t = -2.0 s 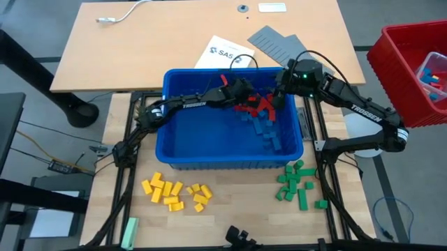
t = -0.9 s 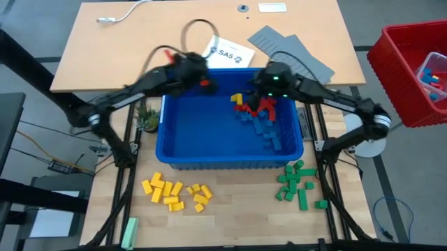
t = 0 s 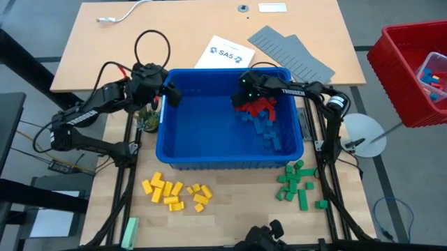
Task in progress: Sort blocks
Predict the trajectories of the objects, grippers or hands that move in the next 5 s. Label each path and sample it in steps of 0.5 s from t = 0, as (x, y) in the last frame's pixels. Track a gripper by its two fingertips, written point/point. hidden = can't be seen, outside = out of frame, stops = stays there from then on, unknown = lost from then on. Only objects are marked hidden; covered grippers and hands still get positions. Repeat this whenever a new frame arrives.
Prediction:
yellow cylinder block: hidden (238, 98) (235, 96) (230, 102) (222, 145) (218, 184) (213, 184) stops
robot's left gripper: (165, 72)/(174, 79) (167, 74)/(176, 80) (168, 74)/(176, 81) (168, 74)/(176, 81) (168, 74)/(176, 80) (168, 73)/(177, 80) (169, 71)/(178, 78) (171, 65)/(181, 71) (172, 63)/(181, 69) stops
robot's right gripper: (239, 100)/(245, 98) (236, 103)/(242, 101) (237, 102)/(240, 100) (231, 102)/(233, 99) (223, 146)/(222, 141) (221, 193)/(221, 187) (217, 190)/(219, 186) (211, 189)/(215, 182) (222, 195)/(223, 184) (228, 116)/(233, 107) (233, 86)/(240, 80)

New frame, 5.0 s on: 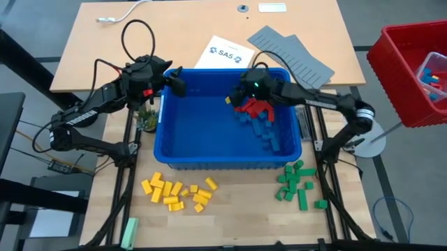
robot's right gripper: (233, 86)/(240, 80) (229, 99)/(238, 95) (229, 100)/(236, 98) (226, 101)/(232, 99) (228, 99)/(232, 97) (226, 98)/(230, 95) (226, 104)/(227, 100) (230, 100)/(231, 96) (233, 101)/(235, 97) (236, 93)/(240, 91) (233, 97)/(238, 96)

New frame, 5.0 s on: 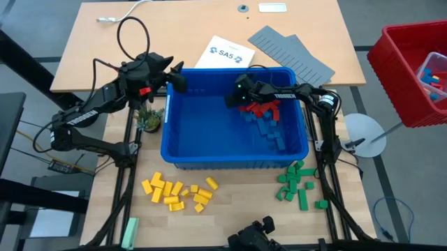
yellow cube: hidden hidden hidden hidden hidden (226, 103) (222, 104) (219, 100) (218, 104) (217, 142) (223, 188)
robot's right gripper: (233, 97)/(238, 96) (231, 98)/(236, 97) (231, 99)/(232, 99) (228, 101)/(228, 101) (226, 104)/(226, 104) (225, 101)/(225, 101) (222, 100)/(222, 100) (220, 93)/(220, 93) (220, 97)/(220, 97) (218, 134)/(218, 134) (224, 182)/(224, 182)

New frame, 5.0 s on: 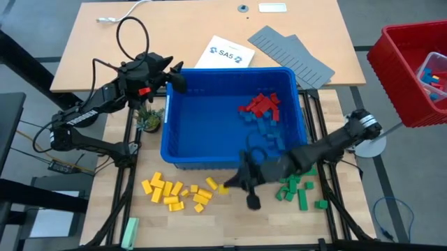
yellow cube: (223, 188) (222, 202) (219, 201) stops
robot's left gripper: (173, 57)/(182, 62) (173, 57)/(182, 62) (173, 57)/(182, 62) (173, 57)/(182, 62) (173, 55)/(183, 59) (178, 55)/(187, 61) (182, 57)/(191, 64) (180, 64)/(189, 71) stops
robot's right gripper: (224, 182)/(224, 182) (221, 199)/(221, 199) (216, 197)/(216, 197) (228, 197)/(228, 191) (249, 133)/(251, 126) (256, 89)/(260, 84) (247, 83)/(253, 73) (245, 113)/(246, 105) (246, 122)/(247, 116) (248, 119)/(249, 115) (246, 112)/(247, 107)

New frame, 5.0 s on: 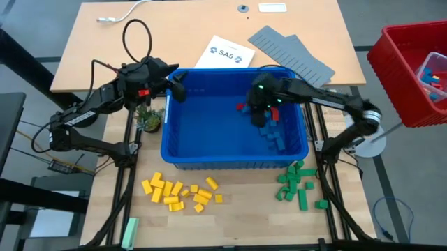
blue cube: (245, 110) (264, 146) (269, 163) (270, 174) (270, 177) (265, 174) (270, 195) hidden hidden (261, 201) (261, 201)
robot's left gripper: (178, 65)/(187, 71) (178, 65)/(187, 72) (178, 65)/(187, 71) (178, 65)/(187, 71) (178, 65)/(187, 72) (178, 65)/(187, 72) (178, 65)/(187, 72) (178, 65)/(187, 72) (178, 65)/(187, 72) (181, 67)/(189, 74) (189, 76)/(195, 83)
robot's right gripper: (246, 112)/(247, 107) (257, 147)/(256, 142) (274, 180)/(272, 174) (274, 187)/(273, 181) (271, 180)/(270, 174) (266, 177)/(265, 171) (271, 197)/(270, 191) (263, 201)/(264, 196) (260, 206)/(262, 193) (259, 187)/(260, 174) (249, 113)/(254, 103)

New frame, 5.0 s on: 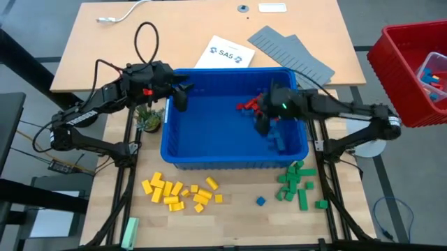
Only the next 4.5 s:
blue block: (248, 113) hidden hidden hidden hidden (247, 96) (247, 108) (248, 128) (248, 152) (248, 176)
robot's left gripper: (189, 76)/(195, 83) (189, 81)/(195, 88) (189, 81)/(195, 88) (189, 81)/(195, 88) (188, 81)/(194, 89) (189, 81)/(194, 89) (190, 80)/(196, 88) (192, 83)/(197, 92) (196, 94)/(200, 103) (198, 103)/(202, 113)
robot's right gripper: (249, 113)/(254, 103) (243, 109)/(246, 101) (243, 116)/(243, 107) (243, 116)/(243, 110) (242, 109)/(242, 105) (240, 99)/(241, 93) (242, 107)/(243, 101) (243, 133)/(242, 126) (246, 158)/(244, 152) (244, 179)/(243, 172)

